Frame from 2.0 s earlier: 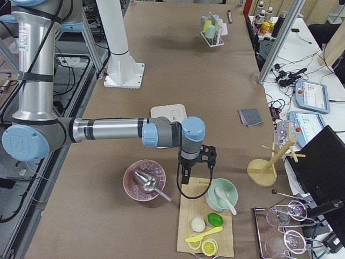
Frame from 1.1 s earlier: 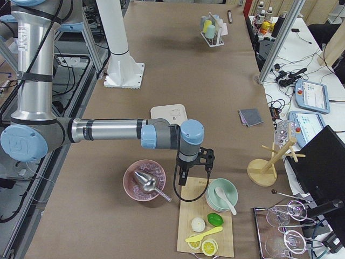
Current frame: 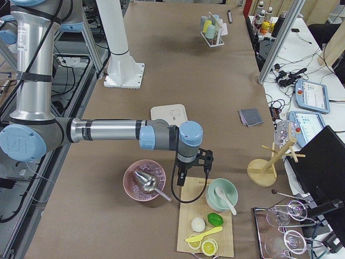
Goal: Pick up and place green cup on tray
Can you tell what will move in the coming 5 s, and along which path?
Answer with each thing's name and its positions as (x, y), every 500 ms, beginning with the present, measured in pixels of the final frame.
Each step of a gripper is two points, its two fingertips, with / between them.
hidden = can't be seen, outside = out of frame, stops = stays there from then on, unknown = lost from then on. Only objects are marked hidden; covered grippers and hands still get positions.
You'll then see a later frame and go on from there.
robot's left gripper: outside outside outside outside outside/(205, 2) outside/(206, 5) (214, 10)/(205, 15) (213, 21)/(205, 21) (215, 21)/(207, 18) (214, 26)/(207, 21) (213, 31)/(207, 25)
robot's right gripper: (184, 164)/(181, 183) (185, 163)/(182, 181) (187, 158)/(183, 176) (189, 151)/(183, 168) (190, 140)/(187, 154) (190, 131)/(189, 144) (182, 134)/(183, 148) (174, 138)/(175, 152) (172, 141)/(173, 153) (172, 146)/(172, 148) (172, 141)/(172, 141)

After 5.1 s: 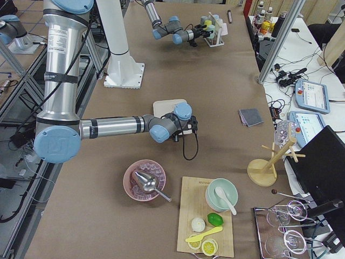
cream rectangular tray: (172, 120) (185, 103) (197, 86) (199, 79) (196, 76) (192, 75) (187, 75) stops
pale green cup: (210, 32) (210, 32) (210, 32) (210, 32) (210, 32) (210, 32) (210, 32) (211, 31) (211, 30) (212, 27) (212, 23)
robot's right gripper: (173, 136)/(173, 137) (184, 116)/(184, 117) (197, 100)/(197, 100) (198, 92)/(198, 93) (193, 89)/(193, 89) (188, 89)/(188, 90) (186, 89)/(186, 90) (185, 90)/(185, 91) (185, 91)/(185, 91) (187, 86)/(187, 93) (196, 91)/(194, 103)

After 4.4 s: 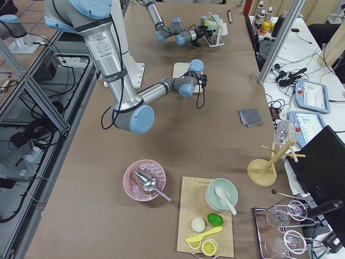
pale green cup: (212, 28) (212, 24) (212, 20) (213, 20) (214, 21) (212, 25) (210, 30) (207, 36) (202, 43) (197, 52) (195, 58)
robot's left gripper: (215, 31)/(211, 27) (215, 28)/(211, 24) (215, 23)/(211, 19) (216, 19)/(212, 15) (216, 26)/(214, 21) (218, 27)/(215, 25) (215, 31)/(212, 33) (212, 35)/(207, 41) (206, 42)/(198, 48) (202, 55)/(194, 57) (204, 63)/(196, 65)
robot's right gripper: (186, 87)/(186, 93) (195, 89)/(193, 101) (203, 110)/(202, 124) (197, 151)/(197, 168) (188, 174)/(190, 193) (184, 178)/(185, 198) (183, 174)/(184, 194) (183, 171)/(184, 191) stops

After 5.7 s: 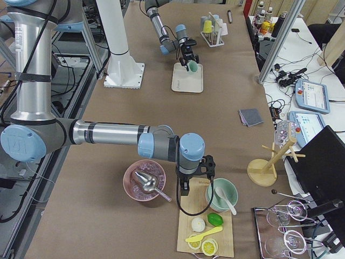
robot's left gripper: (197, 70)/(189, 71) (193, 73)/(185, 74) (193, 74)/(186, 75) (194, 69)/(184, 70) (194, 66)/(183, 67) (196, 58)/(185, 61) (206, 49)/(196, 53) (220, 25)/(212, 33) (225, 3)/(218, 10) outside/(208, 0) outside/(198, 0)

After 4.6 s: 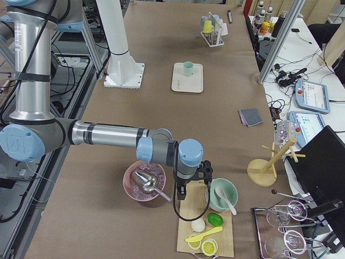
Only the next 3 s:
robot's left gripper: outside/(206, 1) outside/(197, 0) outside stops

